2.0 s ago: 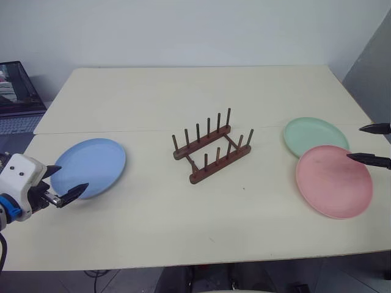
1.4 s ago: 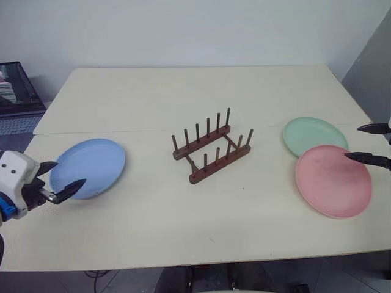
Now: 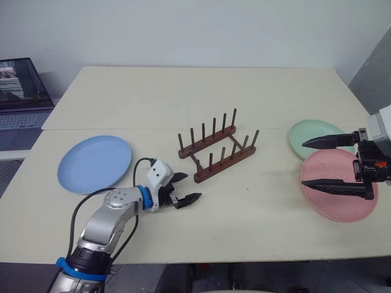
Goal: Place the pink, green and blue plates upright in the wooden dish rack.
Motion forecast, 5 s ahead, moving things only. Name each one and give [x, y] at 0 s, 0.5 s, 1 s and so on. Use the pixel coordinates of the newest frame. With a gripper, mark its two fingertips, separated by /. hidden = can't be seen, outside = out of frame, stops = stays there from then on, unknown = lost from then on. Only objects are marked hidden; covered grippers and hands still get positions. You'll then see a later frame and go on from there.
wooden dish rack: [218, 150] [222, 149] [231, 156] [244, 167] [251, 172] [252, 172] [251, 172] [250, 170] [251, 163] [252, 154] [252, 146]
blue plate: [95, 165] [100, 162] stops
left gripper: [188, 175]/[202, 193] [199, 168]/[212, 185] [206, 172]/[214, 185] [213, 182]/[218, 193] [210, 186]/[213, 199] [192, 191]/[194, 209] [194, 204]/[195, 216] [217, 195]/[218, 197] [223, 183]/[225, 185] [226, 173]/[227, 175] [226, 164]/[227, 167]
right gripper: [302, 145]/[301, 183] [297, 145]/[295, 182] [299, 155]/[297, 192] [307, 170]/[305, 207] [307, 179]/[306, 213] [303, 182]/[301, 211] [291, 196]/[291, 211] [273, 199]/[273, 202] [269, 189]/[268, 191] [271, 177]/[271, 179] [273, 167]/[272, 168]

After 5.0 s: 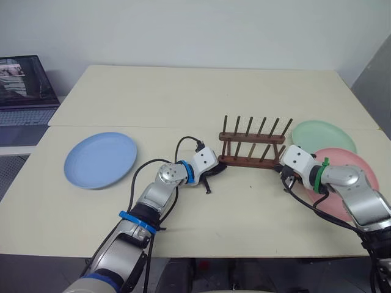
pink plate: [341, 184] [342, 185] [343, 186] [342, 184] [351, 169] [363, 115] [313, 94] [293, 99] [292, 111] [293, 120] [292, 126]
blue plate: [100, 161] [100, 160] [101, 160] [99, 161] [97, 162] [94, 164] [95, 163] [93, 164] [93, 164] [93, 164] [95, 162]
left gripper: [226, 164]/[227, 167] [210, 162]/[213, 175] [200, 154]/[201, 187] [222, 147]/[216, 191] [228, 145]/[221, 190] [225, 138]/[220, 182] [221, 125]/[220, 168] [219, 119]/[220, 163] [220, 120]/[221, 164] [222, 119]/[223, 164] [228, 117]/[229, 162]
right gripper: [273, 167]/[272, 168] [279, 164]/[273, 176] [298, 168]/[283, 188] [311, 186]/[296, 189] [324, 170]/[321, 173] [345, 130]/[341, 133] [314, 90]/[310, 92] [301, 86]/[298, 87] [301, 94]/[298, 95] [306, 95]/[299, 96] [339, 101]/[317, 108]

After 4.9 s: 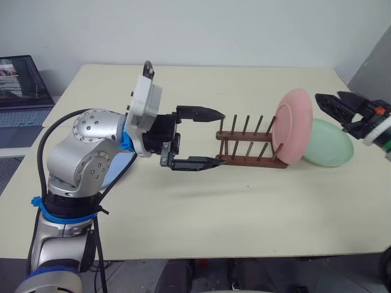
green plate: [321, 142] [317, 141] [326, 134] [334, 127] [350, 107] [312, 98] [273, 89] [265, 100] [263, 113] [261, 123] [263, 124]
left gripper: [225, 117]/[227, 162] [238, 117]/[240, 161] [237, 117]/[240, 161] [236, 117]/[240, 161] [230, 112]/[236, 155] [217, 113]/[222, 154] [204, 113]/[209, 153] [203, 113]/[207, 153] [205, 112]/[210, 152] [206, 110]/[212, 150] [148, 135]/[151, 162]
right gripper: [337, 92]/[315, 95] [345, 135]/[323, 160] [340, 132]/[325, 149] [335, 129]/[327, 138] [343, 114]/[340, 117] [308, 104]/[305, 106] [274, 95]/[270, 96] [273, 95]/[264, 99] [282, 94]/[264, 104] [294, 85]/[268, 105] [262, 102]/[248, 131]

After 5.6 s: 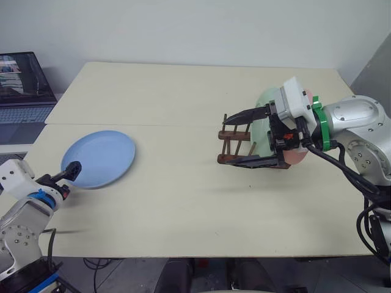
wooden dish rack: [254, 144] [255, 144] [254, 144] [254, 144] [251, 143] [250, 143] [250, 143] [249, 142] [247, 142] stops
pink plate: [295, 127] [296, 128] [295, 127] [295, 127] [292, 125] [291, 125] [290, 125] [289, 125] [287, 124] stops
green plate: [266, 125] [266, 125] [266, 125] [266, 125] [262, 124] [261, 124] [261, 124] [260, 123] [258, 123] stops
blue plate: [98, 159] [100, 159] [112, 136] [162, 65] [190, 49] [197, 46] [200, 48] [208, 47] [216, 63] [219, 85] [222, 108]
left gripper: [79, 164]/[78, 176] [87, 165]/[86, 170] [82, 145]/[82, 150] [125, 70]/[126, 76] [152, 53]/[153, 58] [159, 48]/[161, 54] [162, 65]/[165, 77] [166, 104]/[172, 127] [173, 126]/[180, 157] [177, 122]/[184, 154] [181, 119]/[188, 150]
right gripper: [223, 123]/[224, 162] [219, 129]/[227, 170] [221, 126]/[227, 167] [217, 98]/[216, 138] [206, 73]/[208, 112] [204, 82]/[206, 99] [205, 86]/[206, 91] [211, 74]/[209, 77] [219, 77]/[214, 79] [227, 85]/[217, 87] [235, 93]/[220, 96]

